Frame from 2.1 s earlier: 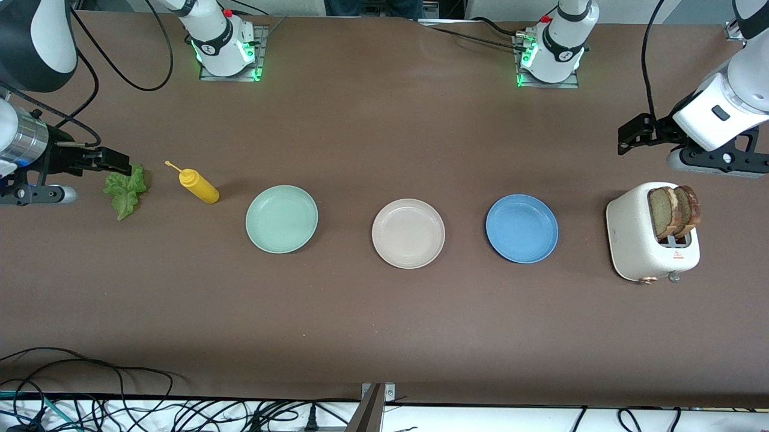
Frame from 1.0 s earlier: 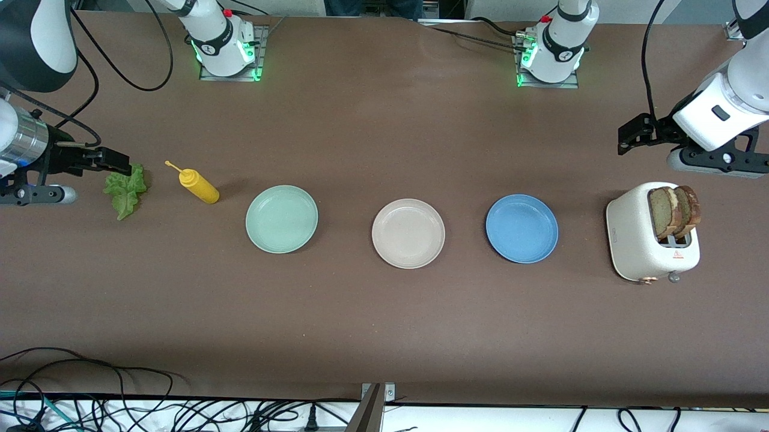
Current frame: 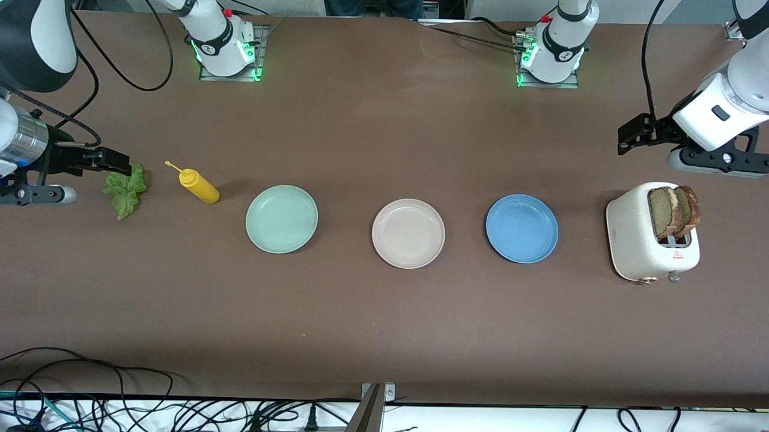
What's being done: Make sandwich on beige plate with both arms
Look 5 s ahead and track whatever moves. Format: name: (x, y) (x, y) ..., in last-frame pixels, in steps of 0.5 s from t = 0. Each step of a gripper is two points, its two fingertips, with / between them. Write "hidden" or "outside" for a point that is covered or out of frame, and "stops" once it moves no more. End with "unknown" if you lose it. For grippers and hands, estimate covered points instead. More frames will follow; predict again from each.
bread slice: (663, 212) (663, 212) (663, 212) (663, 212) (663, 212) (663, 212) (663, 212) (664, 210) (648, 206) (595, 206) (542, 205)
robot's left gripper: (621, 150)/(670, 156) (621, 150)/(670, 156) (625, 151)/(674, 156) (624, 154)/(672, 159) (654, 186)/(700, 187) (662, 215)/(705, 218) (647, 209)/(685, 212) (666, 206)/(674, 206) (686, 194)/(692, 194) (652, 196)/(656, 196) (554, 183)/(558, 184)

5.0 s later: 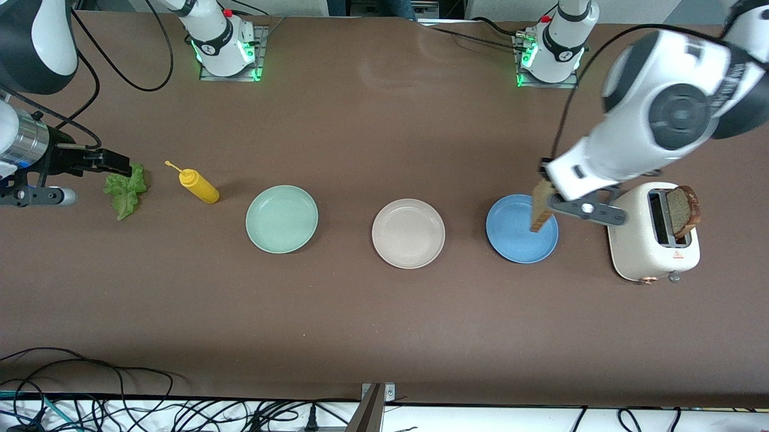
bread slice: (542, 205) (468, 215) (421, 232) (408, 231) (412, 235) (418, 239) stops
robot's left gripper: (554, 183)/(558, 184) (478, 197)/(482, 198) (431, 223)/(434, 223) (414, 224)/(416, 225) (426, 232)/(430, 234) (431, 228)/(447, 240) (457, 225)/(480, 241) (541, 229)/(573, 245) (618, 221)/(665, 237) (654, 208)/(706, 221) (664, 201)/(718, 213)
robot's right gripper: (83, 172)/(127, 172) (82, 172)/(127, 173) (82, 172)/(126, 173) (82, 172)/(126, 173) (82, 172)/(126, 173) (80, 172)/(125, 173) (58, 172)/(103, 174) (24, 186)/(67, 188) (70, 201)/(106, 202) (92, 184)/(124, 187) (100, 188)/(131, 190)

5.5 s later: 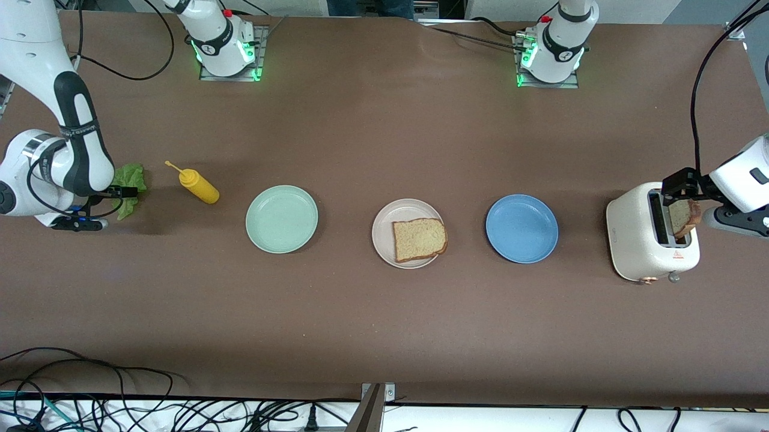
green lettuce leaf: (125, 190) (124, 188) (123, 186) (123, 185) (143, 183) (164, 181) (223, 187) (338, 208) (392, 232) (409, 236) (414, 233)
robot's right gripper: (102, 189)/(133, 190) (104, 191)/(135, 193) (110, 192)/(136, 193) (123, 193)/(129, 193) (110, 193)/(114, 193) (113, 194)/(116, 193) (221, 199)/(224, 200) (338, 230)/(340, 231) (382, 252)/(383, 254) (405, 248)/(405, 250) (404, 244)/(405, 247)

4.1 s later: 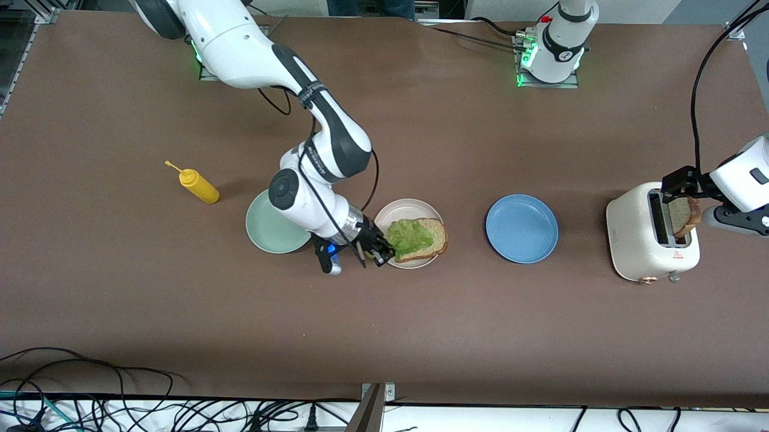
robot's right gripper: (392, 251)/(393, 253) (405, 248)/(406, 250) (405, 242)/(406, 244) (404, 237)/(407, 243) (403, 228)/(411, 248) (388, 222)/(402, 251) (311, 214)/(336, 239) (212, 210)/(248, 220) (135, 221)/(174, 215) (109, 231)/(140, 209) (134, 225)/(147, 192)

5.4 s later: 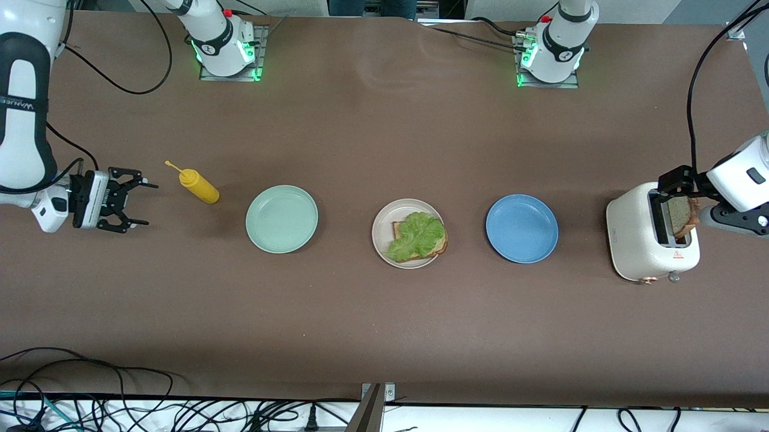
yellow mustard bottle: (198, 185) (198, 185) (198, 185) (198, 185) (198, 187) (198, 197) (199, 208) (211, 228) (283, 233) (347, 230) (350, 230)
robot's right gripper: (148, 221)/(156, 188) (167, 221)/(171, 188) (177, 217)/(179, 185) (177, 207)/(178, 176) (194, 207)/(193, 175) (210, 207)/(209, 182) (208, 215)/(208, 204) (213, 232)/(213, 224) (274, 236)/(275, 229) (320, 229)/(323, 223) (333, 233)/(335, 228)

